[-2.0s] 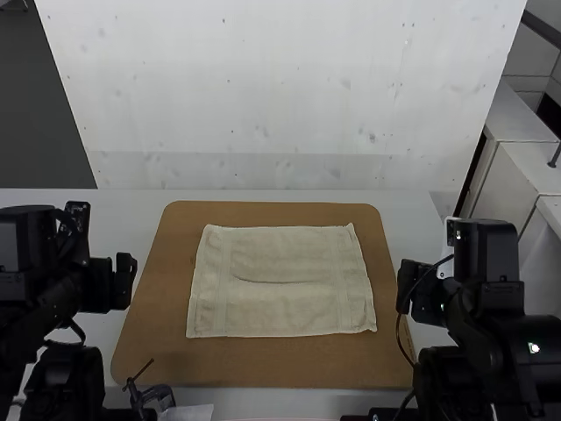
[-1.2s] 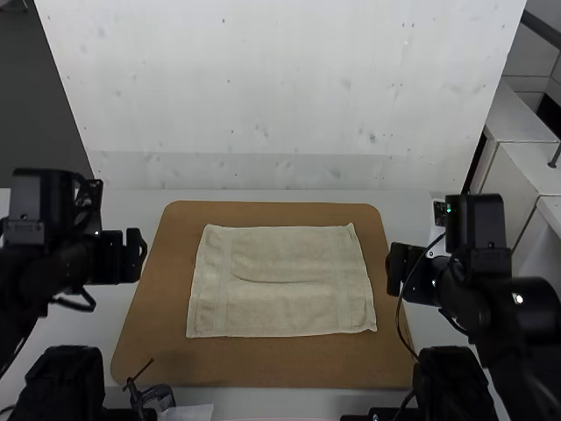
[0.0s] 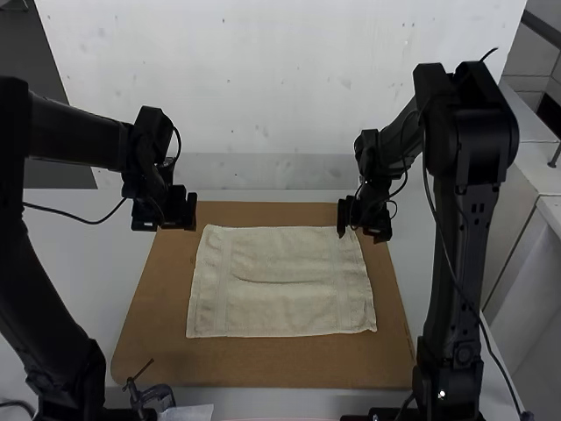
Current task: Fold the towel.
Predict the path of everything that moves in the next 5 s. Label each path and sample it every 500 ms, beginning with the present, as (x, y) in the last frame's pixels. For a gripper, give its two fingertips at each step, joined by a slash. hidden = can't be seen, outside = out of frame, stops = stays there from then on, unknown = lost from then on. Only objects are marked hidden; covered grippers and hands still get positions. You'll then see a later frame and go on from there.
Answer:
beige towel: (281, 281) (281, 281) (281, 281) (281, 281) (282, 273) (282, 255) (281, 247) (280, 260) (281, 276) stops
left gripper: (194, 230)/(158, 228) (195, 236)/(160, 234) (208, 236)/(174, 236) (213, 235)/(192, 234) (209, 228)/(206, 227) (210, 205)/(207, 204) (206, 200)/(202, 199) (198, 232)/(194, 231) (198, 265)/(194, 264) (196, 270)/(193, 270) (198, 262)/(195, 262)
right gripper: (340, 238)/(373, 239) (345, 238)/(359, 236) (345, 237)/(350, 236) (345, 237)/(350, 236) (345, 226)/(350, 226) (345, 200)/(349, 200) (346, 196)/(351, 196) (352, 224)/(357, 224) (360, 249)/(364, 249) (363, 263)/(367, 263) (359, 262)/(364, 262)

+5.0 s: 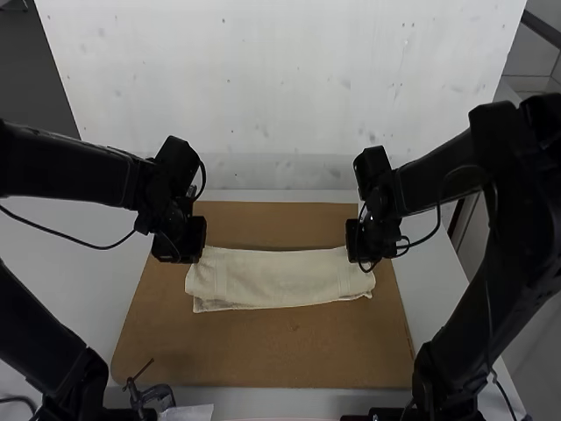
beige towel: (280, 278) (280, 281) (281, 282) (281, 283) (280, 284) (278, 283) (320, 278) (312, 276) (295, 276) (290, 276) (290, 277)
left gripper: (198, 262)/(195, 262) (204, 262)/(201, 262) (208, 268)/(203, 268) (204, 242)/(184, 243) (200, 216)/(165, 218) (197, 214)/(158, 217) (194, 209)/(155, 211) (189, 215)/(149, 217) (173, 223)/(132, 227) (170, 232)/(130, 236) (171, 235)/(131, 238)
right gripper: (359, 262)/(364, 262) (355, 259)/(359, 259) (354, 257)/(360, 257) (354, 269)/(367, 271) (353, 280)/(375, 284) (357, 283)/(367, 284) (399, 276)/(405, 276) (346, 256)/(351, 256) (291, 260)/(296, 259) (270, 264)/(275, 262) (268, 263)/(274, 262)

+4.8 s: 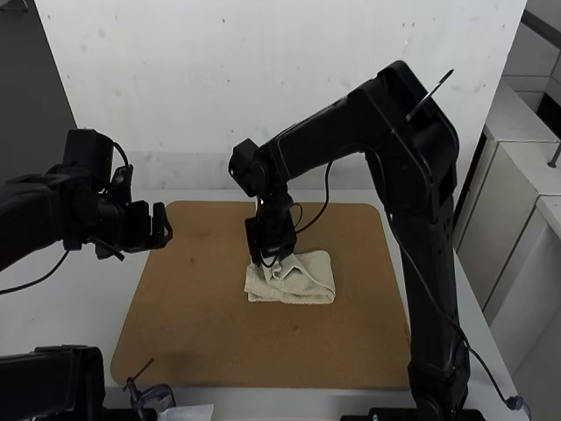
left gripper: (171, 235)/(131, 239) (171, 234)/(131, 238) (171, 233)/(131, 237) (172, 233)/(131, 237) (172, 233)/(131, 236) (172, 232)/(132, 235) (173, 234)/(132, 237) (172, 233)/(132, 236) (171, 230)/(131, 234) (167, 213)/(125, 217) (159, 199)/(117, 203)
right gripper: (269, 266)/(274, 264) (267, 260)/(272, 258) (266, 256)/(272, 255) (271, 262)/(276, 260) (269, 267)/(274, 265) (257, 272)/(263, 270) (250, 275)/(257, 272) (263, 235)/(298, 230) (321, 221)/(362, 224) (385, 235)/(424, 243) (408, 239)/(447, 250)

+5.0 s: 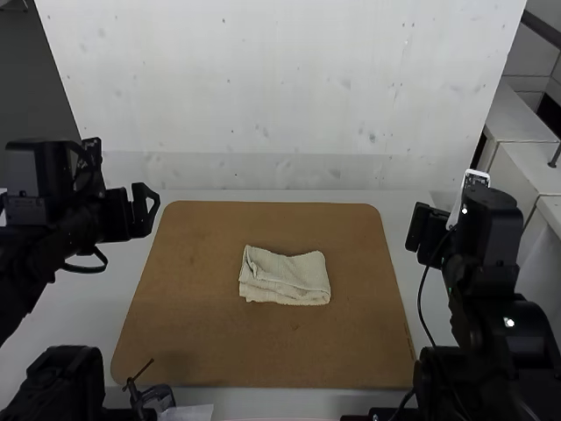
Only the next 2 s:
left gripper: (159, 199)/(117, 203) (147, 209)/(100, 211) (137, 227)/(88, 226) (137, 264)/(92, 263) (137, 264)/(92, 263)
right gripper: (408, 239)/(447, 250) (407, 241)/(446, 251) (405, 250)/(445, 259) (403, 276)/(444, 282) (401, 274)/(442, 279)

